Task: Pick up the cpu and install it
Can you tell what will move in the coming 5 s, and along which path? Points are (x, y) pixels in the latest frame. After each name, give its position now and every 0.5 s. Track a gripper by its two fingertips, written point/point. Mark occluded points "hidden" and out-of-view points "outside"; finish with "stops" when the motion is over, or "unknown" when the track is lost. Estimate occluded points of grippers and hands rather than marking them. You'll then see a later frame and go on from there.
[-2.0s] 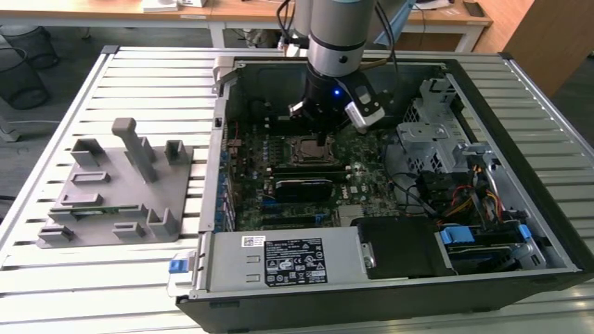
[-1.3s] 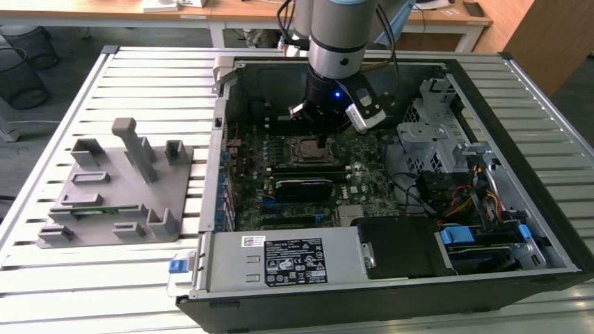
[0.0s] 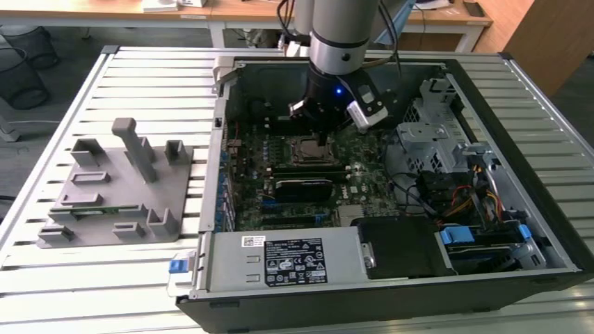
gripper: (320, 148)/(320, 148) (320, 150)/(320, 150) (321, 154)/(321, 154) (321, 156)/(320, 156) (320, 157)/(320, 157) (319, 158)/(318, 158) (314, 159)/(314, 159) (311, 159)/(310, 159) (308, 160)/(308, 160) stops

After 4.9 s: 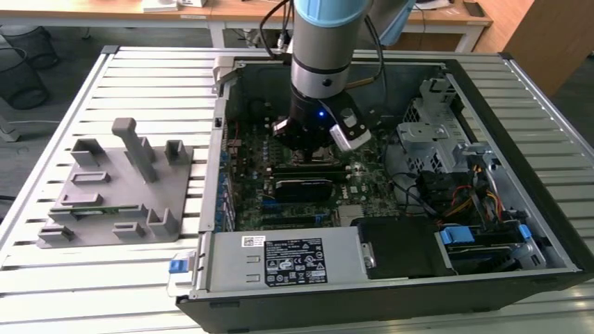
gripper: (307, 163)/(306, 163) (306, 161)/(306, 161) (306, 161)/(306, 161) (306, 161)/(306, 161) (306, 160)/(306, 160) (307, 158)/(307, 159) (308, 157)/(308, 157) (309, 155)/(308, 155) (309, 151)/(309, 151) (309, 153)/(309, 153) (310, 158)/(309, 158)

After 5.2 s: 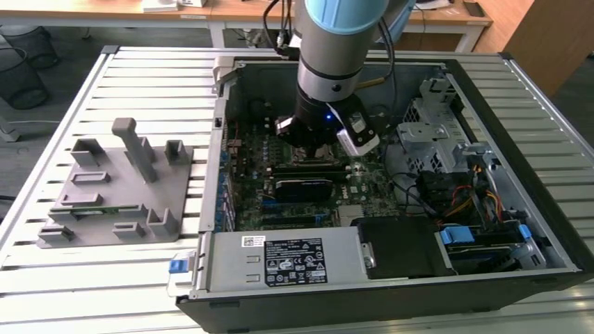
gripper: (310, 159)/(309, 159) (308, 161)/(308, 161) (306, 162)/(306, 162) (305, 165)/(305, 165) (305, 167)/(304, 167) (304, 166)/(304, 166) (303, 166)/(303, 166) stops

